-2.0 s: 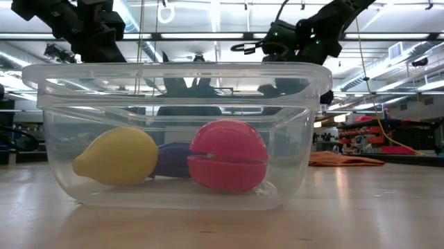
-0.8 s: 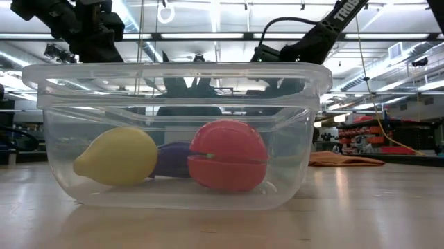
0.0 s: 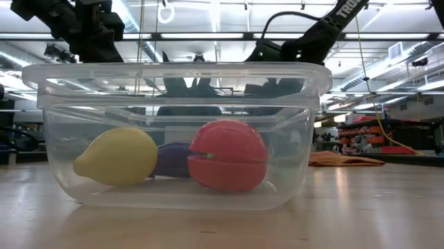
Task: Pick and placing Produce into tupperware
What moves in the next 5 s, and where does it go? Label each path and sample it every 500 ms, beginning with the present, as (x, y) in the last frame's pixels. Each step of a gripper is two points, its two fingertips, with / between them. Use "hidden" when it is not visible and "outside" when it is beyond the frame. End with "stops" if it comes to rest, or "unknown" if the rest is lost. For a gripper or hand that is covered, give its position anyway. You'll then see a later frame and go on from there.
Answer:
dark green bell pepper: hidden (255, 142) (268, 129) (318, 79) hidden hidden (164, 71) (165, 97) (172, 110) (181, 139) (183, 148)
pink split toy fruit: (228, 156) (228, 156) (228, 156) (228, 156) (228, 156) (228, 156) (228, 156) (228, 156) (228, 156) (243, 156) (247, 156)
robot's left gripper: (127, 75)/(128, 74) (127, 75)/(128, 74) (127, 75)/(128, 73) (122, 74)/(123, 72) (114, 75)/(113, 73) (112, 77)/(112, 74) stops
robot's right gripper: (255, 156)/(248, 151) (237, 122)/(233, 120) (258, 109)/(249, 113) (328, 94)/(310, 108) outside outside/(178, 12) (165, 88)/(168, 112) (165, 102)/(165, 120) (165, 105)/(166, 123) (172, 110)/(172, 132) (189, 49)/(190, 77)

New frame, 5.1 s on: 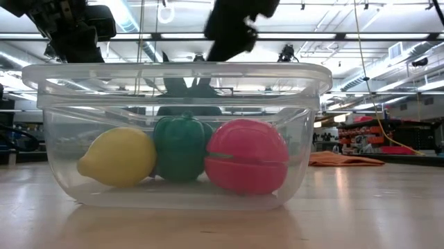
robot's left gripper: (110, 78)/(109, 76) (110, 79)/(109, 76) (112, 80)/(112, 77) (115, 78)/(115, 75) (118, 80)/(119, 77) (117, 84)/(118, 81) (112, 87)/(113, 85) stops
robot's right gripper: (205, 42)/(206, 66) (279, 47)/(282, 53) (297, 85)/(306, 89) (291, 114)/(299, 121) (264, 117)/(269, 125) (240, 125)/(245, 131) (224, 143)/(229, 143) (224, 148)/(229, 147) (223, 149)/(228, 148) (216, 148)/(221, 147) (218, 156)/(223, 155)

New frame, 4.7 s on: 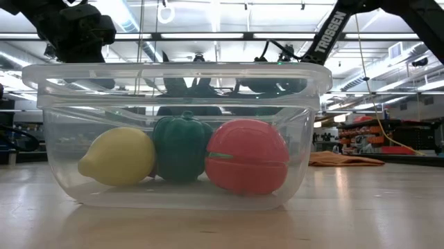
robot's right gripper: (213, 149)/(219, 148) (217, 156)/(222, 155) (217, 155)/(222, 154) (215, 150)/(218, 150) (220, 154)/(220, 154) (222, 154)/(222, 154) (229, 143)/(229, 143) (232, 143)/(232, 143) (242, 144)/(244, 144) (248, 123)/(252, 125) (228, 128)/(239, 134)

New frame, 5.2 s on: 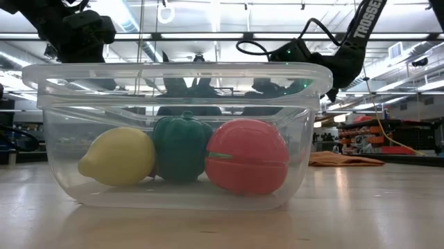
light green toy lettuce: hidden hidden hidden hidden hidden hidden (248, 123) (268, 80) (247, 52) (227, 24) (209, 6)
robot's right gripper: (229, 130)/(244, 135) (220, 141)/(235, 143) (211, 152)/(227, 153) (206, 156)/(221, 156) (211, 156)/(220, 156) (217, 152)/(225, 152) (238, 127)/(244, 128) (263, 82)/(265, 90) (319, 41)/(315, 66) outside/(280, 24) outside/(211, 19)

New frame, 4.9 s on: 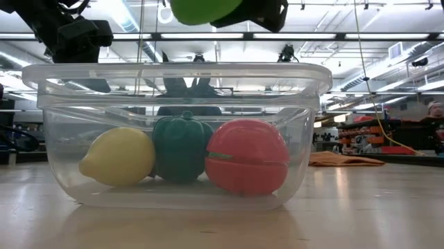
light green toy lettuce: (210, 1) (204, 26) (194, 75) (186, 108) (184, 113) (182, 116) (181, 117) (167, 142) (163, 148) stops
robot's right gripper: outside/(213, 20) outside/(208, 32) (183, 82)/(195, 112) (175, 111)/(188, 133) (176, 115)/(187, 136) (176, 112)/(188, 137) (179, 108)/(190, 137) (193, 119)/(197, 143) (208, 76)/(210, 104) (228, 49)/(233, 66) (282, 52)/(285, 65)

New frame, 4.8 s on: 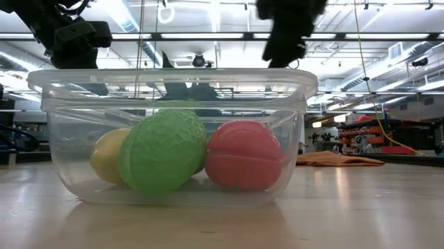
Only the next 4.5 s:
robot's left gripper: (105, 96)/(107, 93) (105, 96)/(107, 93) (105, 96)/(107, 93) (105, 96)/(107, 93) (104, 96)/(107, 93) (104, 97)/(106, 93) (98, 100)/(101, 97) (103, 97)/(105, 94) (136, 36)/(137, 33) (88, 3)/(88, 1)
robot's right gripper: (262, 62)/(265, 72) (299, 44)/(301, 56) (319, 57)/(319, 62) (332, 52)/(332, 52) (338, 59)/(338, 59) (342, 54)/(341, 54) (341, 68)/(341, 68) (339, 80)/(339, 80) stops

